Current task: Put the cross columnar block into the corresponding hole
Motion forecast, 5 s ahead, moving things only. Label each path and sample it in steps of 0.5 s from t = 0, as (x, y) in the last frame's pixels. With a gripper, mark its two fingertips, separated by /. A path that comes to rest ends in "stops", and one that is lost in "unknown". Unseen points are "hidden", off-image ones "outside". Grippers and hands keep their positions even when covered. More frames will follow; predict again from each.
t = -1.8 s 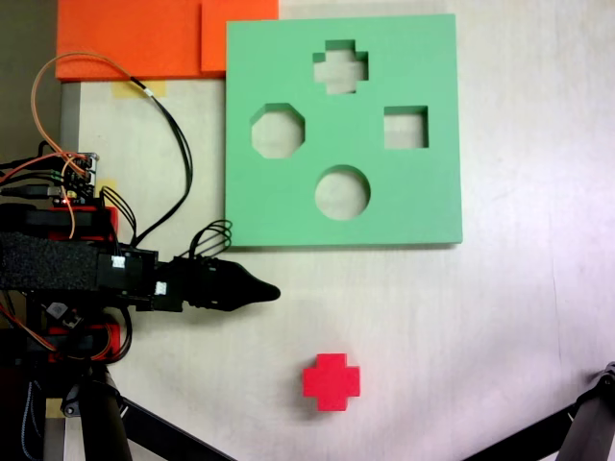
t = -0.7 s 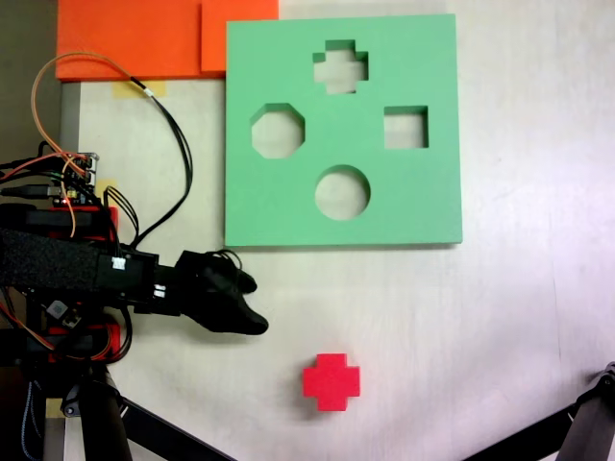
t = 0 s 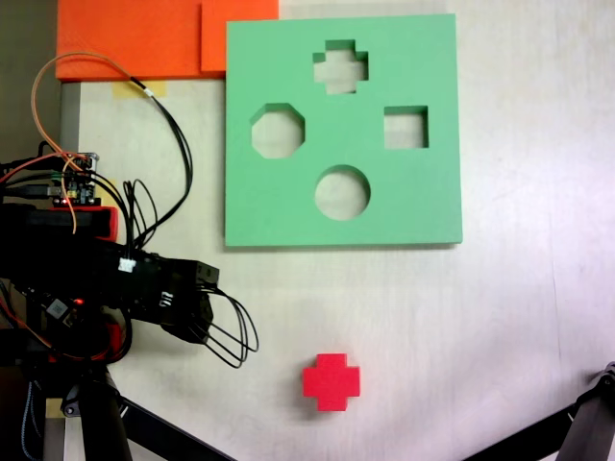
black robot gripper: (192, 287)/(186, 337) (186, 279)/(179, 365) (195, 254)/(187, 345) (208, 249)/(198, 344) (241, 275)/(229, 372) (282, 301)/(270, 397) (303, 320)/(295, 418) (325, 340)/(320, 438) (330, 337)/(326, 431) (334, 333)/(333, 425) (336, 332)/(334, 421)

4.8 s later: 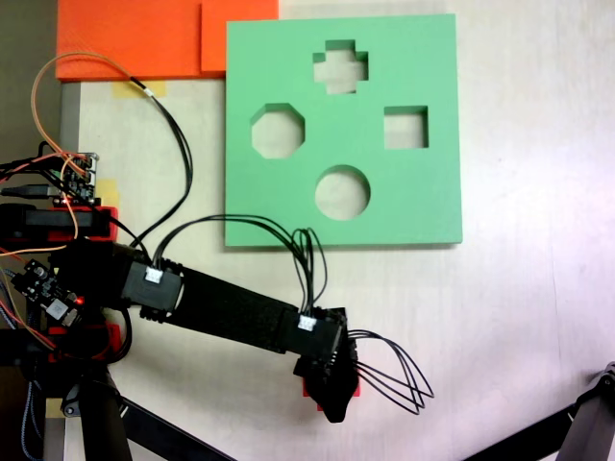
black robot gripper: (337, 331)/(336, 421) (334, 334)/(330, 422) (330, 337)/(324, 422) (324, 334)/(317, 419) (315, 330)/(308, 415) (313, 324)/(308, 406) (314, 330)/(305, 413) (321, 342)/(303, 427) (331, 344)/(311, 427) (341, 348)/(317, 425) (345, 350)/(322, 423)

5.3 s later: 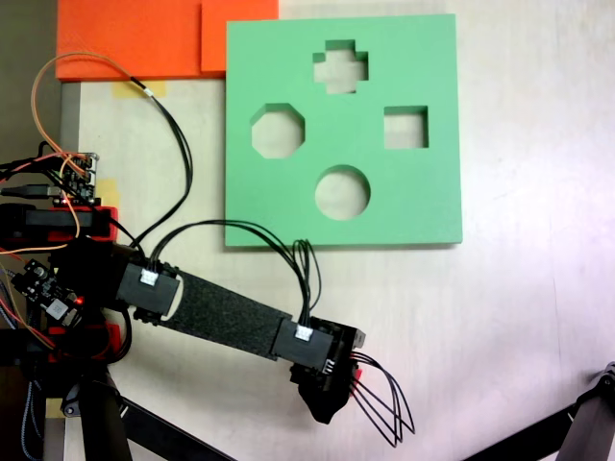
red cross-shaped block: (332, 376) (333, 375) (333, 371) (328, 365) (321, 356) (311, 334) (313, 302) (325, 260) (332, 213) (326, 176) (319, 138)
black robot gripper: (347, 351)/(325, 422) (348, 351)/(323, 417) (346, 347)/(322, 412) (343, 341)/(319, 406) (336, 332)/(314, 394) (322, 305)/(305, 370) (318, 270)/(306, 339) (326, 228)/(318, 299) (329, 181)/(328, 251) (319, 143)/(325, 212) (309, 105)/(322, 172)

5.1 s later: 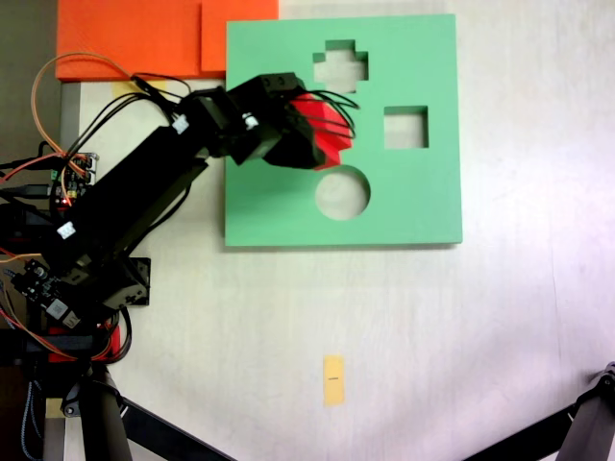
red cross-shaped block: (318, 131) (326, 109) (334, 87) (338, 71) (337, 64) stops
black robot gripper: (307, 98)/(321, 164) (312, 77)/(329, 142) (317, 55)/(338, 120) (322, 39)/(342, 104) (328, 32)/(339, 98) (333, 27)/(337, 94) (335, 31)/(339, 96) stops

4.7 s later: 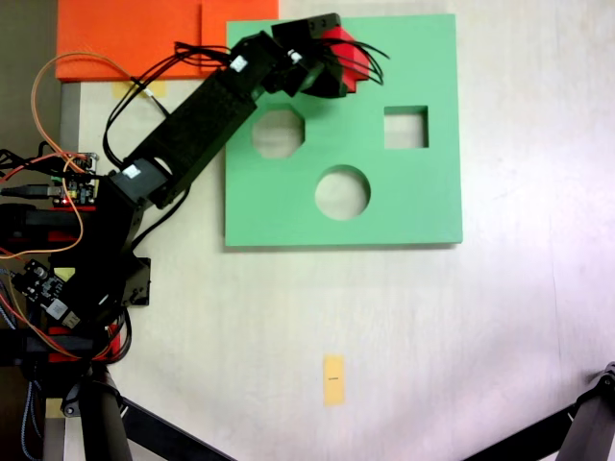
black robot gripper: (338, 31)/(344, 95) (340, 31)/(343, 95) (342, 31)/(342, 96) (345, 31)/(342, 97) (346, 32)/(341, 98) (346, 32)/(343, 99) (345, 34)/(345, 100) (345, 34)/(348, 101) (348, 34)/(356, 99) (350, 33)/(363, 98) (349, 34)/(357, 110)

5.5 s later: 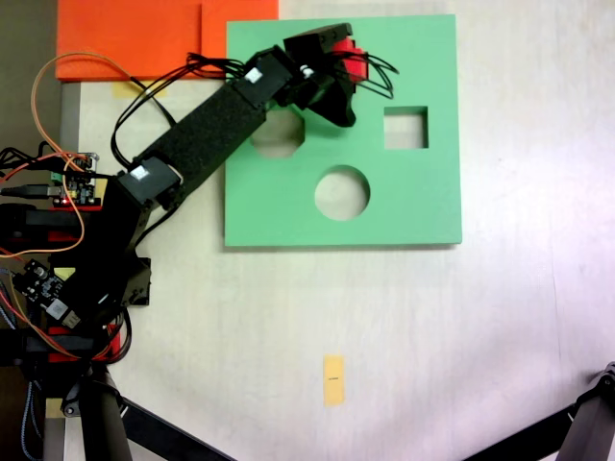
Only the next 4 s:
black robot gripper: (349, 35)/(351, 123) (342, 67)/(335, 168) (334, 96)/(332, 193) (290, 144)/(305, 221) (294, 233)/(304, 246) (283, 282)/(289, 283) (277, 289)/(283, 290) stops

